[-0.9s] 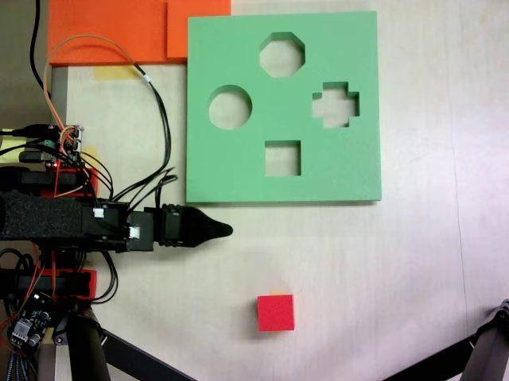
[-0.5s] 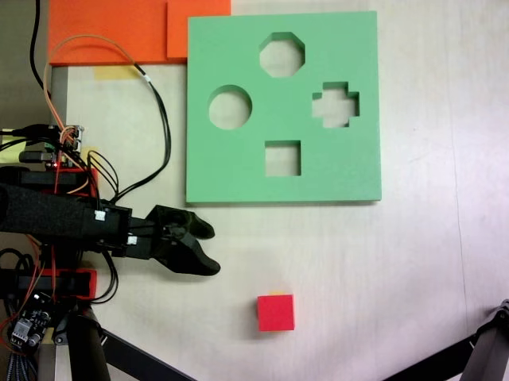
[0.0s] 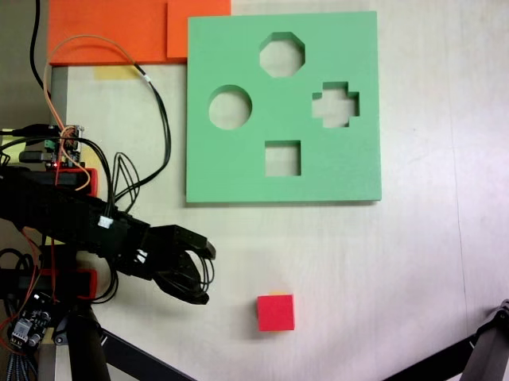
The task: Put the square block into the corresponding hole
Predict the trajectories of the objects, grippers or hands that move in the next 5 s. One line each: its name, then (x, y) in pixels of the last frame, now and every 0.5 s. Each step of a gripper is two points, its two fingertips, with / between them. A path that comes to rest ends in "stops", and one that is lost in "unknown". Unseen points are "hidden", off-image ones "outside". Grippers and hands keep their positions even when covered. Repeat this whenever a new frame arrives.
red square block: (276, 313) (276, 313) (276, 313) (275, 303) (270, 296) (280, 206) (285, 150) (280, 146) (280, 148) (282, 153) (282, 155)
black robot gripper: (213, 255)/(206, 301) (252, 267)/(247, 329) (277, 283)/(272, 346) (276, 286)/(274, 322) (270, 278)/(268, 315) (275, 186)/(275, 223) (278, 128)/(279, 166) (274, 125)/(276, 163) (277, 127)/(278, 165) (276, 122)/(275, 176) (263, 148)/(265, 199)

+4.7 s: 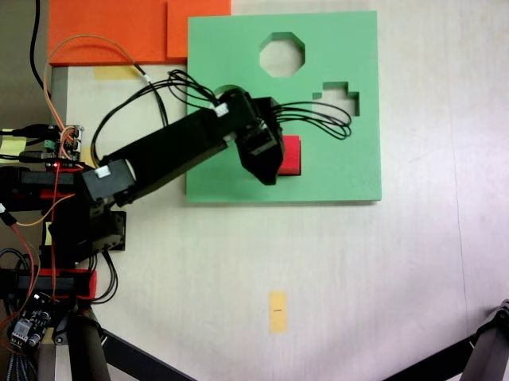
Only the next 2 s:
black robot gripper: (273, 117)/(271, 182) (256, 169)/(261, 211) (240, 220)/(251, 240) (230, 236)/(231, 237) (230, 236)/(231, 237)

